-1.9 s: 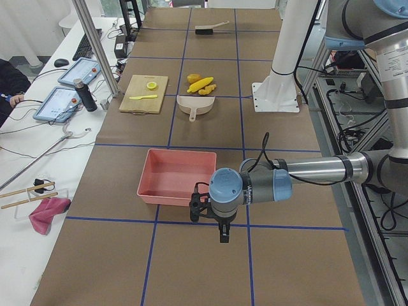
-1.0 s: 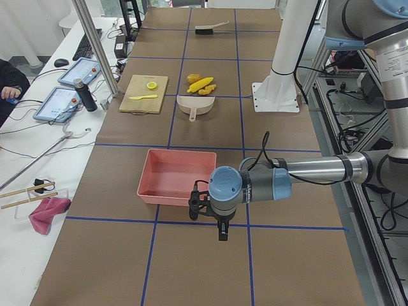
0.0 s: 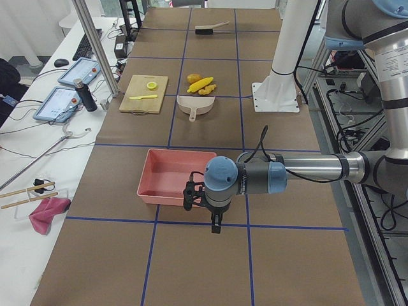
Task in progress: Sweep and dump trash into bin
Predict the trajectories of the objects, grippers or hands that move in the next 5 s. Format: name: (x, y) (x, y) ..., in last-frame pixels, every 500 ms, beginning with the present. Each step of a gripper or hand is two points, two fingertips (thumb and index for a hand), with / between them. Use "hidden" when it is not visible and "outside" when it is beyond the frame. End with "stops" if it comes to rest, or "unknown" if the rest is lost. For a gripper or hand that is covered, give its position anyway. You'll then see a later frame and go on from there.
hand brush with black bristles: (210, 28) (210, 28) (210, 28) (210, 28) (210, 28) (210, 28) (210, 29) (210, 29) (209, 36) (207, 45) (206, 54)
robot's left gripper: (215, 227)/(217, 202) (198, 206)/(205, 184) (176, 154)/(189, 140) (173, 119)/(189, 110) (177, 109)/(192, 102) (183, 101)/(200, 97) (187, 101)/(203, 100) (185, 106)/(201, 105) (185, 110)/(200, 109) stops
robot's right gripper: (208, 2)/outside (211, 5)/(211, 1) (212, 11)/(212, 7) (216, 22)/(217, 17) (221, 29)/(220, 23) (222, 30)/(221, 25) (225, 29)/(225, 25) (227, 29)/(226, 27) (224, 32)/(224, 31) (222, 37)/(221, 35) (225, 53)/(224, 52)

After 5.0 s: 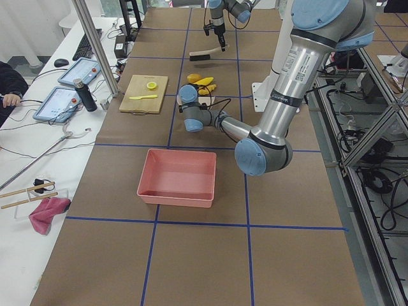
hand brush with black bristles: (206, 54) (206, 62) (207, 69) (207, 77) (208, 82) (210, 87) (210, 89) (209, 87) (208, 86) (205, 80) (204, 75)
yellow corn cob: (200, 84) (201, 85) (202, 85) (203, 85) (204, 90) (205, 95) (206, 98) stops
brown toy potato: (194, 78) (194, 79) (194, 81) (194, 82) hidden hidden hidden hidden hidden hidden (188, 102)
toy ginger root: (207, 89) (208, 90) (208, 90) (208, 90) (211, 94) (213, 97) stops
robot's right gripper: (225, 53)/(224, 51) (224, 64)/(223, 62) (224, 68)/(223, 66) (226, 77)/(225, 74) (225, 84)/(225, 82) (226, 88)/(225, 85) (226, 90)/(226, 88) (227, 90)/(226, 88) (223, 86)/(223, 84) (222, 83)/(222, 80) (224, 73)/(224, 71)

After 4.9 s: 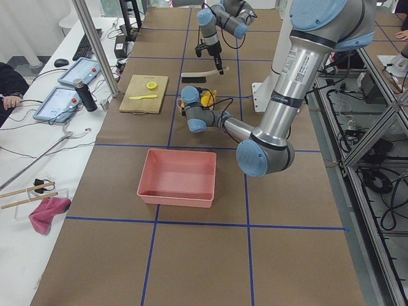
beige dustpan: (196, 103) (196, 103) (197, 102) (198, 101) (198, 101) (198, 100) (197, 98) (197, 97) (190, 102) (182, 109) (178, 129)
hand brush with black bristles: (202, 75) (210, 73) (213, 76) (217, 80) (216, 83) (213, 81) (205, 70) (197, 60) (200, 50) (205, 40) (208, 35)
yellow corn cob: (205, 99) (206, 97) (207, 96) (207, 95) (206, 96) (206, 95) (206, 92) (205, 88) hidden hidden hidden
brown toy potato: (187, 102) (188, 102) (188, 101) (189, 100) (189, 99) (189, 98) (189, 96) (189, 94) (182, 99) (175, 105) (173, 126)
robot's left gripper: (190, 115)/(204, 115) (192, 115)/(207, 115) (193, 115)/(207, 115) (197, 116)/(202, 116) (196, 115)/(202, 115) (196, 113)/(202, 113) (195, 112)/(201, 111) (194, 110)/(200, 110) (191, 112)/(197, 112) (181, 120)/(187, 120) (176, 138)/(182, 138)
robot's right gripper: (223, 75)/(222, 73) (229, 73)/(229, 71) (235, 77)/(236, 75) (236, 80)/(236, 77) (235, 84)/(235, 81) (234, 83)/(234, 81) (223, 72)/(224, 71) (215, 60)/(216, 58) (218, 50)/(218, 48) (223, 39)/(223, 37) (228, 34)/(227, 32)

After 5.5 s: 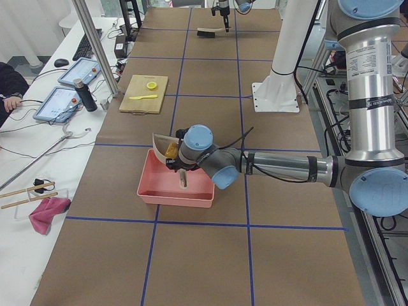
beige dustpan: (174, 154) (168, 180) (152, 173) (146, 169) (144, 167) (142, 165) (141, 164) (141, 162) (149, 144) (159, 121) (176, 109)
brown toy potato: (172, 151) (168, 176) hidden hidden hidden (159, 166) stops
toy ginger root: hidden hidden (175, 181) (181, 178) (188, 173) (194, 169) (197, 170) stops
human hand on the left: (20, 102)/(15, 108) (20, 102)/(15, 108) (19, 101)/(14, 107) outside outside outside outside (32, 98)/(26, 103) stops
robot's left gripper: (176, 170)/(183, 170) (169, 200)/(177, 202) (145, 189)/(152, 194) (132, 179)/(137, 185) (131, 175)/(136, 182) (125, 165)/(129, 172) (119, 158)/(123, 165) (120, 157)/(125, 164) (131, 152)/(136, 159) (149, 135)/(155, 138) (177, 118)/(183, 119)
robot's right gripper: (229, 33)/(228, 32) (228, 33)/(227, 30) (226, 31)/(226, 28) (224, 27)/(224, 24) (220, 14)/(219, 10) (218, 5)/outside stops

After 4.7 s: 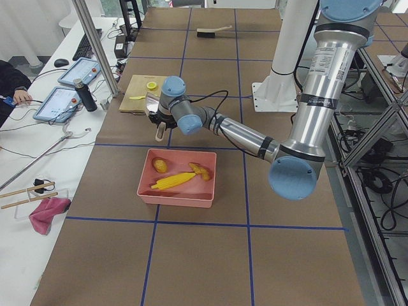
beige dustpan: (163, 112) (186, 108) (201, 104) (200, 103) (201, 105) (202, 106) (203, 106) stops
robot's left gripper: (160, 126)/(166, 128) (190, 118)/(195, 118) (198, 115)/(204, 115) (196, 113)/(202, 113) (198, 114)/(204, 114) (201, 114)/(207, 114) (203, 115)/(208, 115) (204, 116)/(209, 116) (203, 116)/(209, 116) (198, 113)/(212, 113) (187, 108)/(203, 109)

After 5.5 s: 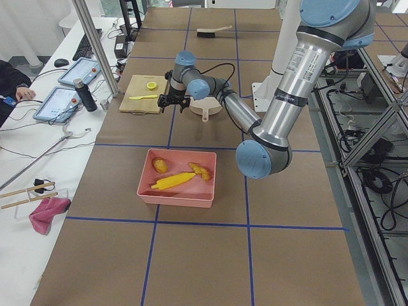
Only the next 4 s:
robot's left gripper: (163, 112)/(180, 112) (159, 124)/(174, 117) (168, 157)/(180, 142) (180, 202)/(186, 181) (199, 227)/(203, 204) (207, 233)/(211, 210) stops

